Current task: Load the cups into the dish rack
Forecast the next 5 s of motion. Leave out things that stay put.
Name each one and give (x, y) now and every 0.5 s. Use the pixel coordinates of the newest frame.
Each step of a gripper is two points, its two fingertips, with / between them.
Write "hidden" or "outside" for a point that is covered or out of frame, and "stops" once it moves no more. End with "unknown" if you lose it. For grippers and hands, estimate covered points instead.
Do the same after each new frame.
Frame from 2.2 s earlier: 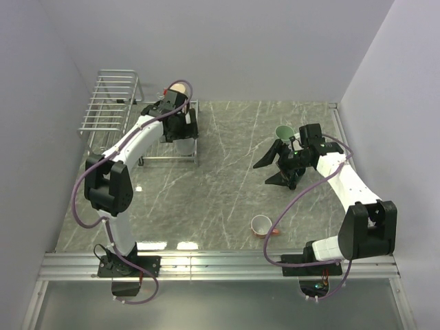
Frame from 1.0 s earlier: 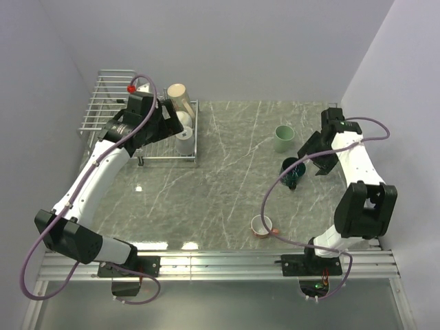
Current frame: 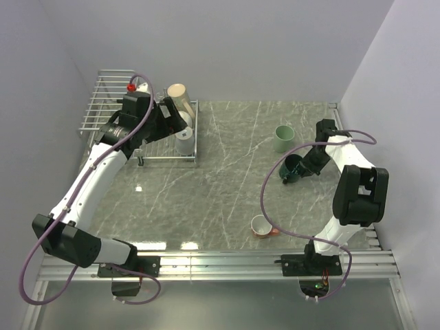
dark green mug: (291, 168) (249, 119) (233, 107) (228, 108) (225, 108) (231, 111) (217, 116) (190, 120) (165, 125) (162, 135) (164, 141)
robot's left gripper: (163, 133)/(185, 124) (192, 128)/(198, 114) (213, 123)/(201, 110) (220, 124)/(210, 113) (224, 125)/(223, 123) (227, 126)/(228, 124) (215, 132)/(217, 130) (189, 133)/(192, 132) (164, 135)/(168, 134) (164, 145)/(167, 144) (167, 148)/(169, 146)
robot's right gripper: (301, 176)/(301, 176) (257, 125)/(257, 125) (235, 115)/(235, 115) (227, 122)/(227, 122) (228, 120)/(228, 120) (230, 120)/(230, 121) (225, 128)/(227, 138) (224, 132)/(227, 142) (226, 139)/(230, 149) (229, 150)/(233, 160) (231, 157)/(236, 166)

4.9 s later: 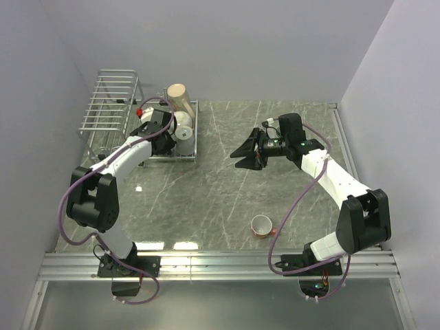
salmon pink mug: (262, 226) (262, 226) (262, 226) (262, 226) (262, 226) (262, 226) (262, 225) (257, 218) (231, 178) (219, 155) (220, 135)
robot's left gripper: (166, 147)/(169, 146) (169, 147)/(171, 145) (165, 155)/(178, 146) (163, 149)/(177, 138) (150, 149)/(164, 137) (154, 162)/(167, 151) (152, 166)/(165, 154) (156, 165)/(168, 155) (185, 143)/(199, 134) (204, 130)/(210, 128) (202, 129)/(203, 128)
robot's right gripper: (231, 156)/(235, 165) (233, 162)/(237, 170) (233, 164)/(238, 172) (235, 166)/(240, 173) (260, 187)/(269, 191) (267, 213)/(276, 216) (263, 220)/(272, 223) (266, 228)/(267, 228) (233, 175)/(234, 175) (213, 152)/(213, 153) (221, 140)/(220, 141)

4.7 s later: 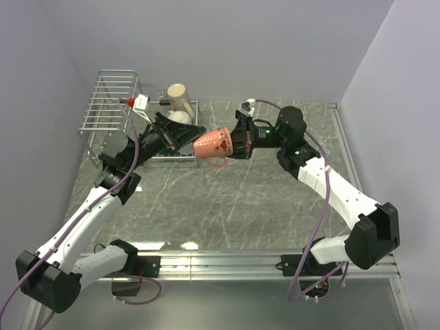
salmon pink mug: (213, 144) (221, 133) (222, 132) (217, 123) (201, 98) (172, 107) (156, 108) (152, 113) (152, 119) (157, 124) (161, 123)
robot's left gripper: (202, 130)/(205, 128) (205, 129)/(205, 128) (215, 129)/(217, 129) (217, 127)/(222, 126) (195, 104)/(205, 99) (161, 106)/(174, 100) (148, 105)/(161, 99) (143, 112)/(156, 106) (144, 117)/(157, 113) (148, 124)/(161, 121) (148, 126)/(169, 121)
robot's right gripper: (214, 149)/(214, 151) (219, 138)/(219, 139) (219, 137)/(219, 139) (221, 131)/(225, 148) (248, 155)/(259, 172) (250, 164)/(264, 179) (250, 165)/(264, 179) (252, 168)/(266, 181) stops

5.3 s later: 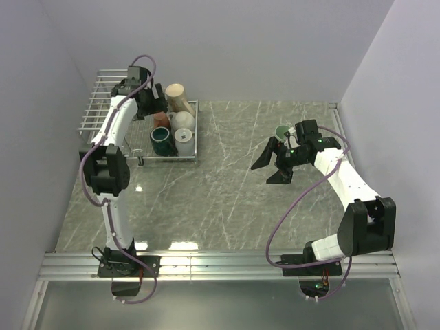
light green cup: (283, 138) (283, 138) (283, 138) (283, 138) (282, 139) (267, 131) (234, 111) (219, 120) (214, 122) (215, 122) (191, 92)
robot's left gripper: (144, 118)/(165, 112) (142, 111)/(164, 101) (139, 146)/(161, 136) (139, 148)/(162, 139) (141, 148)/(164, 139) (163, 135)/(182, 126) (200, 121)/(202, 111) (213, 123)/(213, 113) (213, 123)/(213, 114) (212, 123)/(213, 116) (187, 97)/(193, 88)
robot's right gripper: (252, 168)/(266, 181) (264, 128)/(281, 141) (280, 137)/(298, 148) (285, 137)/(302, 148) (288, 149)/(290, 150) (269, 136)/(269, 136) (236, 120)/(236, 121) (223, 130)/(223, 131) (218, 133)/(218, 134) (219, 133)/(219, 133) (242, 128)/(247, 148)

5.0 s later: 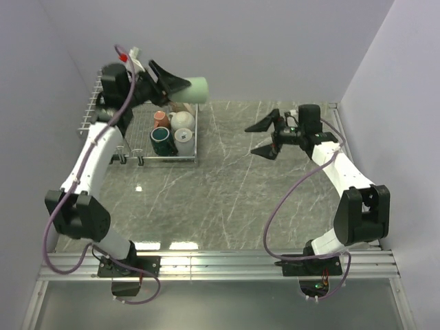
light green cup: (189, 90) (158, 96) (150, 101) (153, 103) stops
robot's left gripper: (182, 92)/(189, 83) (144, 93)/(160, 86) (138, 100)/(154, 95) (142, 103)/(157, 97) (144, 103)/(163, 95) (144, 103)/(164, 95) (136, 92)/(157, 83) (129, 80)/(151, 68) (110, 133)/(131, 117) (108, 178)/(129, 164) (116, 165)/(138, 156)
robot's right gripper: (245, 131)/(250, 151) (248, 156)/(257, 173) (246, 166)/(256, 181) (245, 167)/(256, 182) (245, 168)/(255, 183) (245, 168)/(255, 183) (244, 168)/(255, 183) (242, 160)/(253, 173) (262, 152)/(277, 156) (285, 170)/(302, 174) (284, 162)/(304, 168)

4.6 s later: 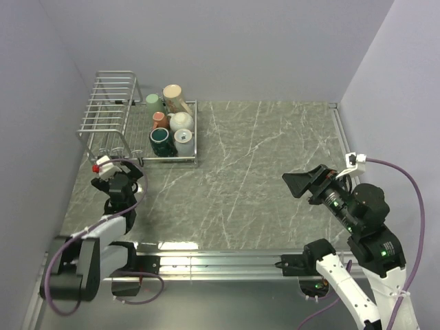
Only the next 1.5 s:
robot's left gripper: (109, 177)/(129, 163) (117, 163)/(139, 156) stops
robot's right gripper: (284, 173)/(300, 177) (286, 158)/(307, 165) (288, 168)/(310, 171) (289, 154)/(311, 157)

